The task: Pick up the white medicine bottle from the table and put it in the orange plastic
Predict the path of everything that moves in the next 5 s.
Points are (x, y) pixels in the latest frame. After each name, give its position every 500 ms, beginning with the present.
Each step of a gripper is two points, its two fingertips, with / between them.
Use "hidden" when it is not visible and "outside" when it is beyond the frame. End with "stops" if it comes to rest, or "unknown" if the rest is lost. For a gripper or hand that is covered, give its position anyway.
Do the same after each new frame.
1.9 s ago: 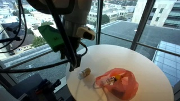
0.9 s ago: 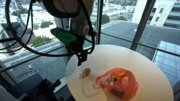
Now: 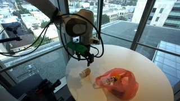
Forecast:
white medicine bottle: (85, 73) (85, 73) (85, 73) (85, 73) (85, 73) (86, 72) (89, 67) (95, 66) (99, 68) (104, 73) (107, 77)
gripper: (88, 66)/(79, 61) (89, 67)/(81, 62) (89, 68)/(82, 63) (92, 71)/(84, 66) (91, 73)/(85, 68) (90, 73)/(86, 70) (93, 68)/(89, 65) (99, 67)/(94, 63) (105, 69)/(100, 64) (110, 74)/(105, 68) (113, 79)/(108, 72)

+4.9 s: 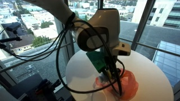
white medicine bottle: (106, 77) (110, 78) (115, 77) (118, 75) (117, 71) (116, 69) (115, 71) (114, 74) (114, 76) stops
gripper: (113, 79)/(108, 72) (116, 80)/(110, 73) (120, 80)/(114, 74) (124, 78)/(118, 72) (124, 73)/(118, 68) (120, 70)/(115, 66) (119, 74)/(114, 69) (120, 76)/(113, 70) (120, 74)/(111, 67) (115, 70)/(106, 63) (109, 70)/(102, 63)

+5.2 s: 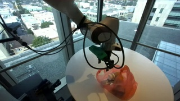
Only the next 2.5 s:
white medicine bottle: (114, 76) (114, 76) (115, 76) (116, 76) (117, 76) (118, 76)
gripper: (107, 71)/(100, 64) (104, 72)/(98, 66) (101, 71)/(99, 70) (98, 68)/(98, 68) (98, 63)/(98, 63) (101, 65)/(96, 61)

